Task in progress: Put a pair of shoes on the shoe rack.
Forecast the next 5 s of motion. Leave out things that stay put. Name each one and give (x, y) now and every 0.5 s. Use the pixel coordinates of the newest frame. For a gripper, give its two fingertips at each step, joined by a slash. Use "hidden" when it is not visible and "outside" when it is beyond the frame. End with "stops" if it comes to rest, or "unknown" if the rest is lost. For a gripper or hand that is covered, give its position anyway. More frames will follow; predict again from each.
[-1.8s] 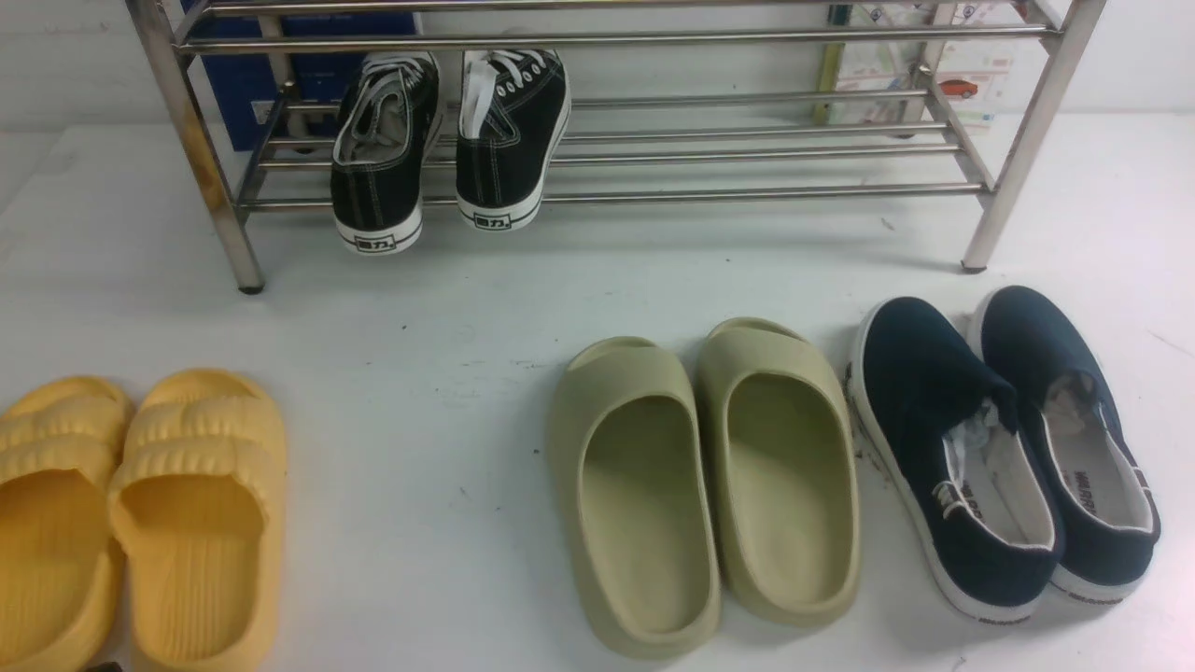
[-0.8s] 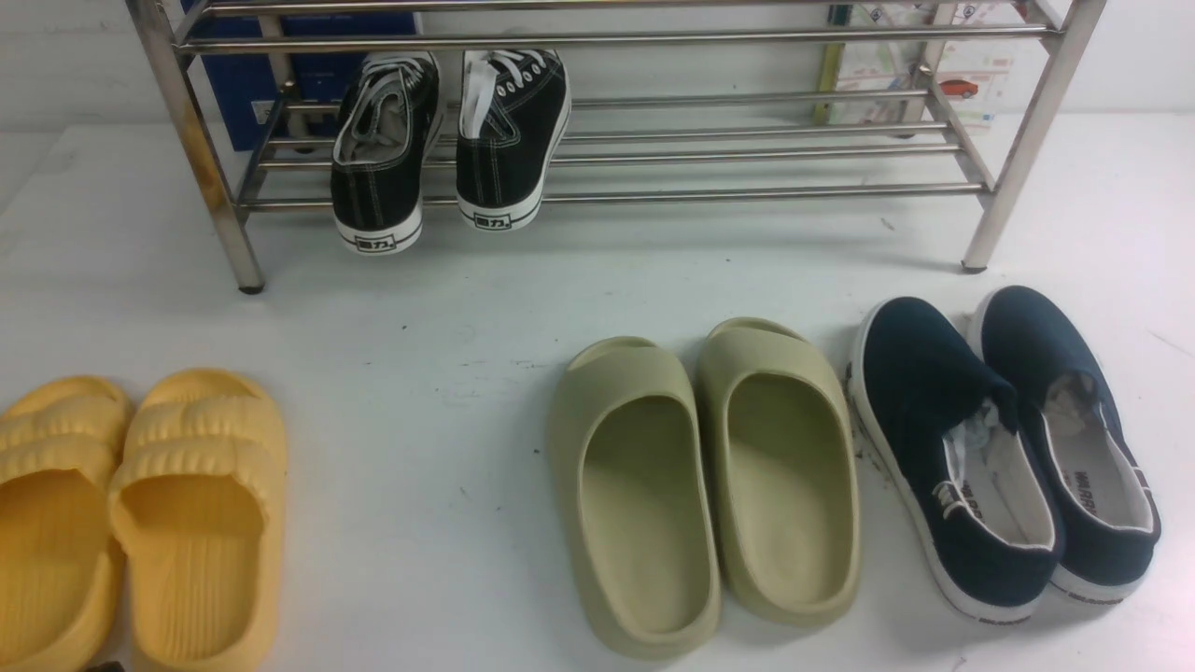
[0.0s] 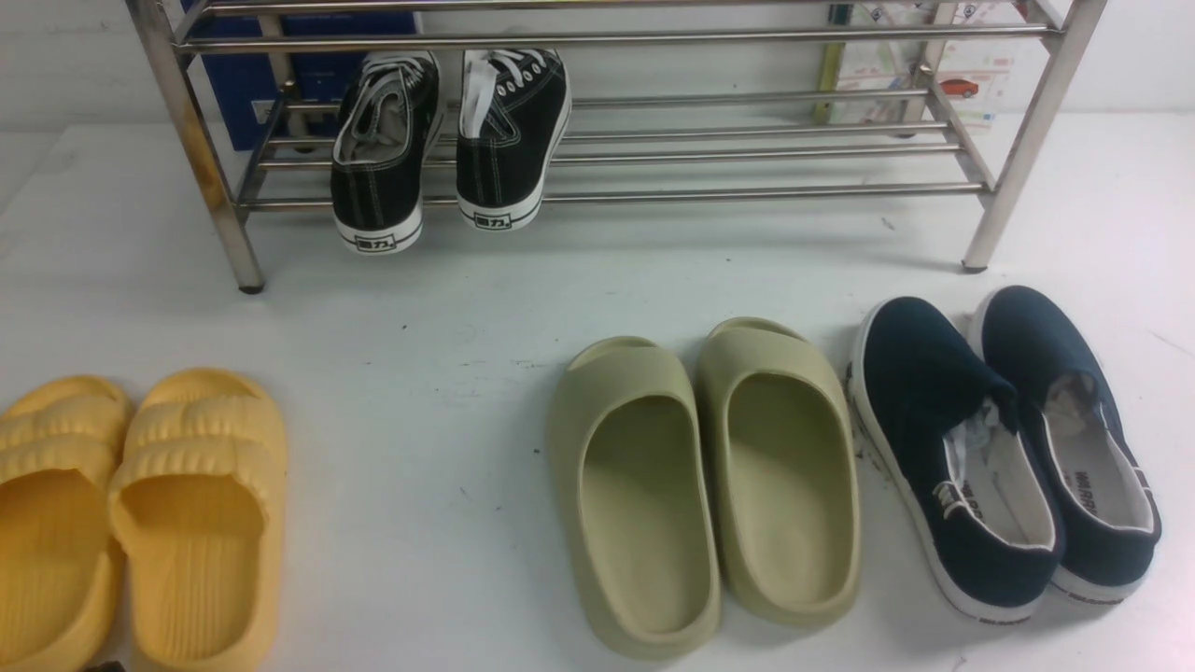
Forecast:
navy slip-on shoe: (954, 457) (954, 457) (950, 450) (921, 391) (893, 332) (812, 259) (732, 187) (720, 148) (721, 142) stops
olive green slipper: (779, 470) (779, 470) (779, 470) (778, 470) (777, 470) (772, 451) (767, 431) stops
robot's right gripper: outside (1187, 502)/(1189, 502) (931, 530)/(998, 501) (934, 547)/(941, 544) (879, 381)/(886, 379) (732, 273)/(738, 271) (691, 213)/(698, 210) (691, 173)/(697, 171) (698, 151)/(708, 148) (706, 120)/(753, 104) (837, 114)/(850, 109)

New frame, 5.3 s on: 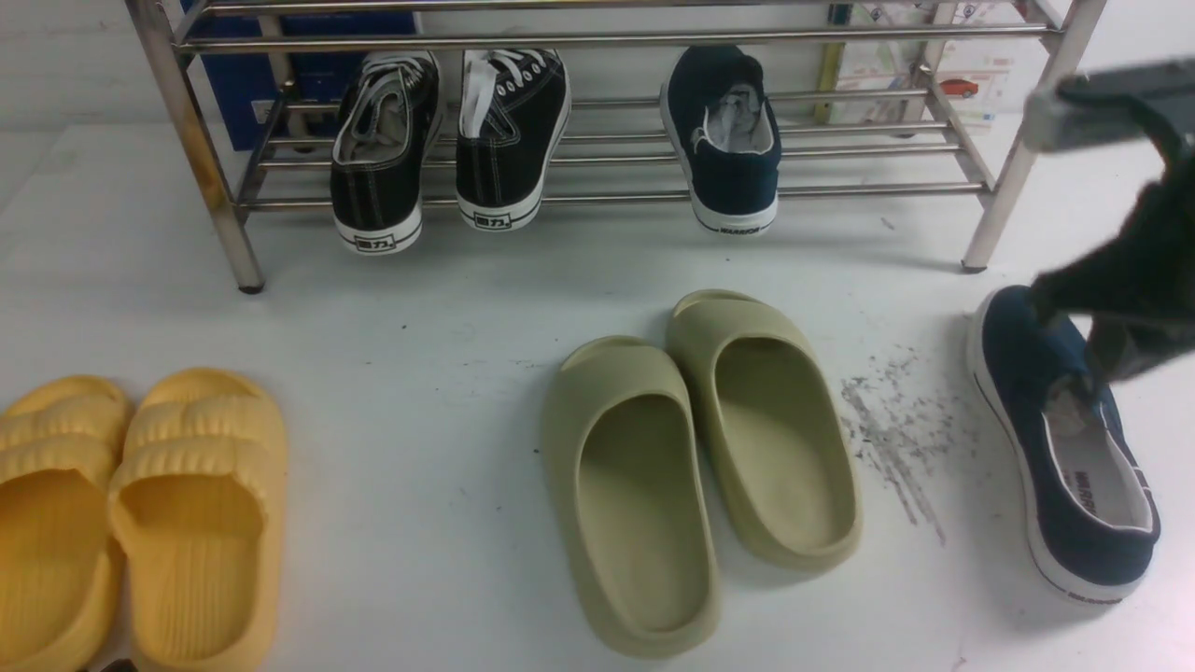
navy slip-on shoe: (1066, 442) (1066, 442) (1077, 469) (956, 259) (864, 169) (846, 145) (842, 131) (837, 125) stops
robot's right gripper: (1084, 346)/(1097, 344) (1014, 494)/(1082, 491) (1047, 534)/(1053, 533) (925, 340)/(930, 339) (828, 223)/(832, 222) (815, 204)/(820, 203) (810, 179)/(815, 178) (806, 171)/(812, 170) (799, 164)/(812, 160) (805, 149)/(837, 139) (892, 115)/(919, 108)

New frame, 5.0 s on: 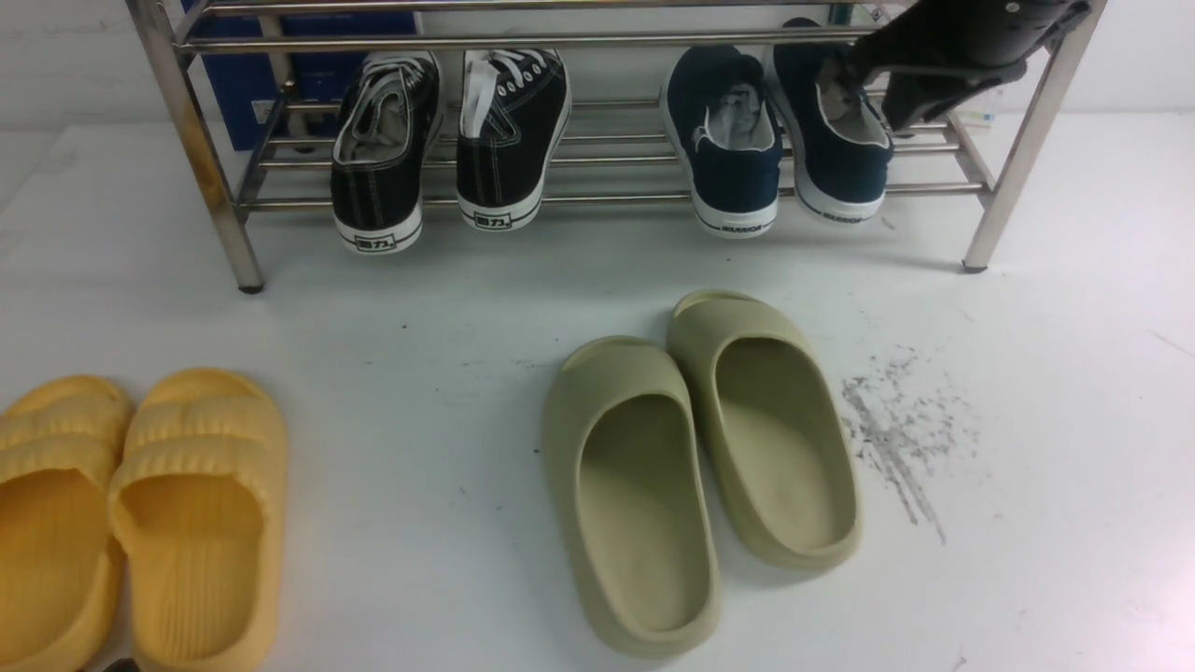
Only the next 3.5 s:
robot's right gripper: (892, 115)/(919, 108) (1072, 175)/(1074, 175) (1122, 207)/(1125, 206) outside outside stops

